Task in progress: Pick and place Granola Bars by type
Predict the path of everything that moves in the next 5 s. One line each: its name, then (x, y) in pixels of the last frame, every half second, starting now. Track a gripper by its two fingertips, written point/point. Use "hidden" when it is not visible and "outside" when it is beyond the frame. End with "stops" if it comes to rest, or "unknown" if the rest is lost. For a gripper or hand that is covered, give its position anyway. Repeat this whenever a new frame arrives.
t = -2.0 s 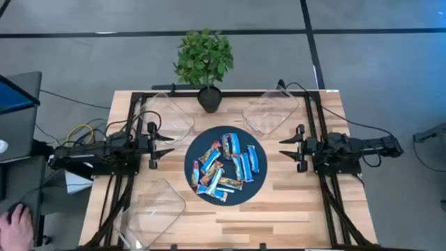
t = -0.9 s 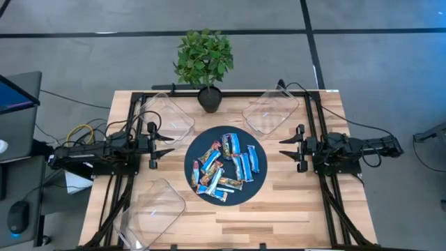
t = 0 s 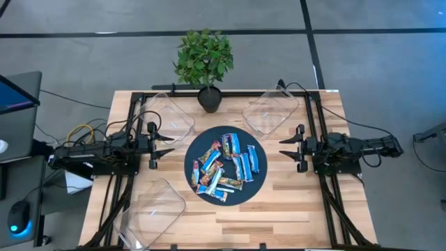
robot's left gripper: (174, 140)/(175, 149) (174, 140)/(175, 148) (175, 140)/(175, 148) (166, 138)/(165, 148) (167, 147)/(164, 157) (179, 153)/(176, 163) (182, 154)/(180, 163) (183, 150)/(182, 159) stops
robot's right gripper: (279, 151)/(279, 143) (279, 151)/(279, 143) (279, 150)/(279, 142) (287, 149)/(285, 141) (277, 150)/(276, 142) (251, 149)/(251, 140) (242, 140)/(246, 133) (248, 153)/(254, 148) (254, 157)/(260, 152) (252, 164)/(261, 159) (250, 164)/(258, 161)

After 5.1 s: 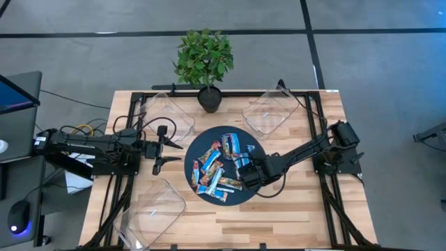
blue granola bar: (253, 159) (252, 158) (252, 158) (252, 158) (252, 158) (252, 158) (250, 158) (236, 160) (208, 170) (183, 181) (167, 195)
robot's left gripper: (183, 149)/(182, 158) (183, 149)/(182, 158) (183, 149)/(182, 158) (183, 149)/(182, 158) (183, 149)/(182, 158) (183, 149)/(182, 158) (183, 149)/(182, 158) (183, 139)/(183, 148) (169, 115)/(173, 123) (155, 107)/(162, 113) (155, 107)/(162, 112)
robot's right gripper: (251, 164)/(259, 161) (251, 163)/(259, 160) (251, 163)/(257, 160) (251, 163)/(257, 161) (251, 164)/(257, 161) (251, 164)/(257, 161) (253, 163)/(255, 161) (243, 162)/(243, 162) (208, 172)/(209, 172) (187, 182)/(187, 181) (173, 196)/(172, 195)

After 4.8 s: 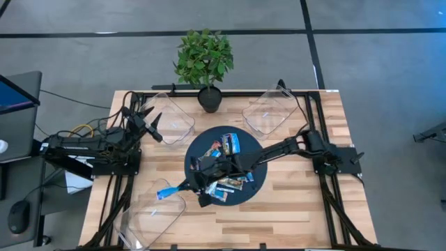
blue granola bar: (171, 191) (162, 201) (166, 209) (169, 213) stops
robot's left gripper: (155, 107)/(162, 112) (155, 107)/(162, 112) (155, 107)/(162, 112) (164, 114)/(169, 121) (175, 132)/(177, 141) (182, 142)/(181, 151) (183, 141)/(183, 150) (184, 146)/(184, 155) (202, 156)/(199, 164) (200, 161)/(195, 168) (197, 165)/(192, 170)
robot's right gripper: (178, 190)/(178, 189) (170, 199)/(170, 198) (171, 204)/(168, 200) (178, 196)/(174, 185) (212, 174)/(213, 164) (235, 163)/(237, 155) (230, 177)/(231, 170) (240, 172)/(242, 165) (246, 170)/(246, 162) stops

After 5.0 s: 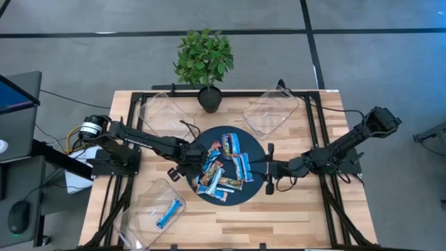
red and silver granola bar: (195, 174) (197, 174) hidden hidden hidden hidden hidden hidden hidden hidden (176, 123)
robot's left gripper: (197, 165)/(192, 170) (199, 168)/(193, 172) (198, 166)/(192, 169) (200, 165)/(196, 168) (202, 163)/(199, 165) (190, 131)/(188, 134) (167, 115)/(167, 118) (168, 115)/(167, 121) (167, 111)/(167, 118) (171, 119)/(173, 126) (175, 149)/(174, 157)
robot's right gripper: (247, 171)/(247, 164) (247, 171)/(247, 164) (247, 171)/(247, 164) (247, 171)/(247, 164) (247, 171)/(247, 164) (247, 171)/(247, 164) (247, 171)/(247, 164) (246, 166)/(246, 159) (235, 174)/(235, 167) (224, 178)/(225, 172) (223, 179)/(224, 171)

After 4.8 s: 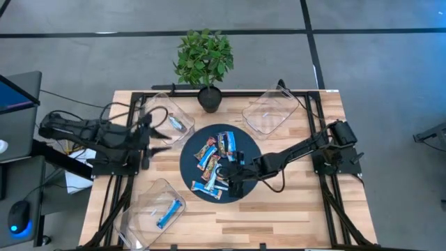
brown and green granola bar: (227, 181) (228, 180) (228, 179) (237, 168) (246, 155) (256, 142) hidden hidden hidden hidden (266, 116)
robot's left gripper: (173, 140)/(172, 148) (176, 153)/(175, 162) (176, 153)/(175, 161) (176, 153)/(174, 161) (176, 153)/(174, 162) (175, 153)/(174, 161) (175, 151)/(174, 160) (176, 152)/(175, 160) (190, 156)/(189, 163) (204, 148)/(203, 155) (211, 139)/(211, 145)
robot's right gripper: (223, 180)/(223, 172) (224, 183)/(226, 173) (227, 182)/(228, 175) (227, 181)/(228, 178) (241, 158)/(242, 155) (264, 120)/(266, 118) (266, 112)/(269, 109) (259, 113)/(268, 105) (241, 142)/(247, 131) (235, 160)/(240, 148) (236, 159)/(241, 147)

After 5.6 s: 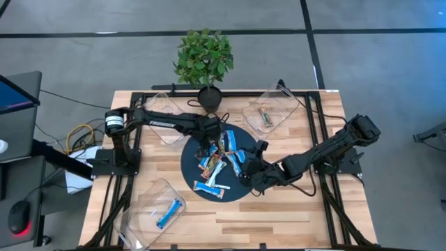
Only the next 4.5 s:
robot's left gripper: (209, 138)/(209, 144) (203, 142)/(203, 148) (205, 143)/(205, 149) (205, 144)/(205, 150) (205, 145)/(205, 150) (207, 146)/(207, 148) (208, 147)/(208, 147) (208, 140)/(208, 141) (180, 120)/(180, 121) (173, 119)/(173, 121)

